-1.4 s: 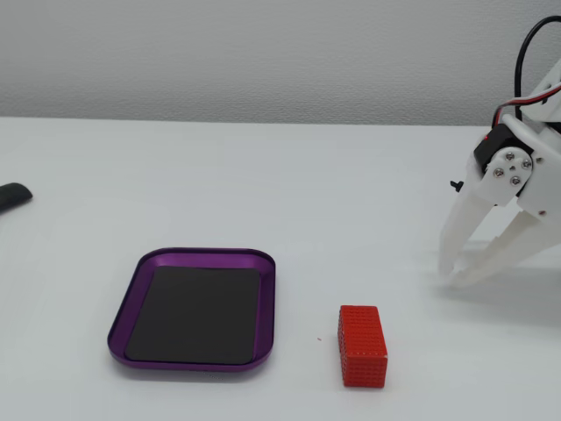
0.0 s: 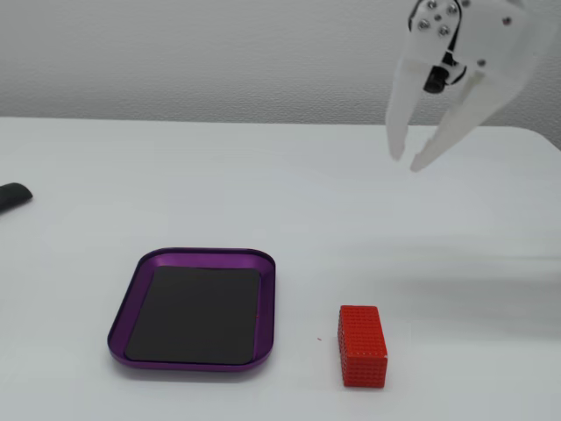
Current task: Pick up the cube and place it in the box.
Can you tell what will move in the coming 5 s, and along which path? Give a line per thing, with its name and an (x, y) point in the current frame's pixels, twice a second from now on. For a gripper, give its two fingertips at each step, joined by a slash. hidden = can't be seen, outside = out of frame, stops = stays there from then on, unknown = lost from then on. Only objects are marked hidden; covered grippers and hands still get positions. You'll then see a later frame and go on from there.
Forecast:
red block: (362, 346) (362, 346) (362, 346) (362, 346) (362, 346) (362, 346) (366, 346) (396, 345) (347, 284) (235, 184) (206, 228)
white robot gripper: (396, 159)/(414, 170) (304, 229)/(406, 233) (307, 261)/(409, 267) (309, 293)/(411, 302) (309, 323)/(412, 334) (317, 341)/(416, 352) (330, 358)/(427, 365) (367, 367)/(439, 368) (321, 301)/(370, 309) (208, 188)/(247, 214) (177, 234)/(219, 259)

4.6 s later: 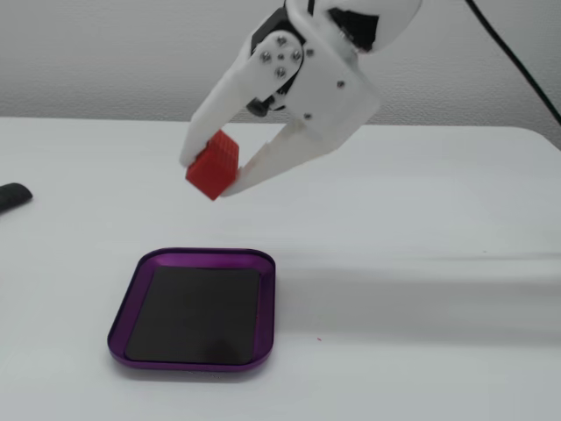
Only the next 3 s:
red block: (213, 164) (204, 244) (204, 248) (168, 287) (151, 297) stops
white robot gripper: (185, 165)/(222, 195) (175, 252)/(218, 275) (174, 254)/(219, 278) (167, 230)/(218, 257) (234, 121)/(278, 171) (356, 71)/(383, 134) (401, 250)/(445, 280)

